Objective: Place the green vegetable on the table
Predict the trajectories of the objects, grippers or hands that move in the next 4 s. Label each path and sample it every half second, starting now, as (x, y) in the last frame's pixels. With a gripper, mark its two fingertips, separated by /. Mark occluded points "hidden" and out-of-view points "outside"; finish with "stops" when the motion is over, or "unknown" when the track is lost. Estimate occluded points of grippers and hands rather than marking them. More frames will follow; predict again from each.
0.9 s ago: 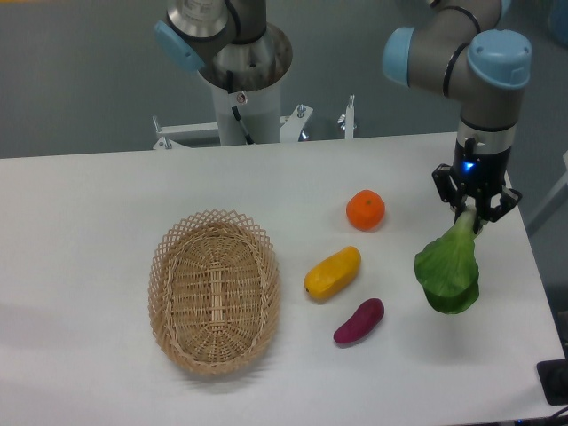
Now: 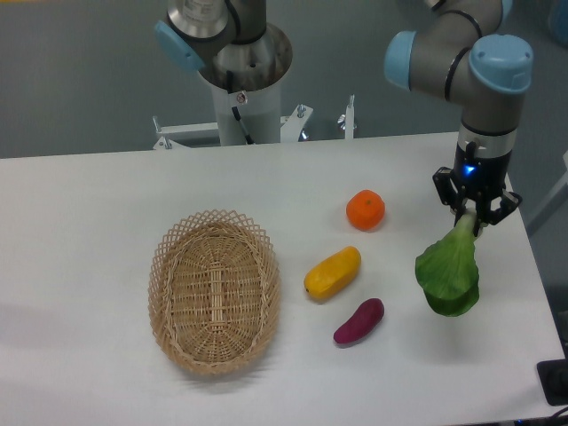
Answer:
green bok choy: (449, 270) (444, 286) (438, 303) (433, 319) stops
black gripper: (459, 224)/(477, 234) (454, 241)/(472, 252) (448, 259)/(466, 269) (443, 276)/(460, 287) (454, 255)/(486, 268) (466, 233)/(512, 250) (477, 212)/(539, 232) (506, 152)/(561, 180) (516, 131)/(566, 160)

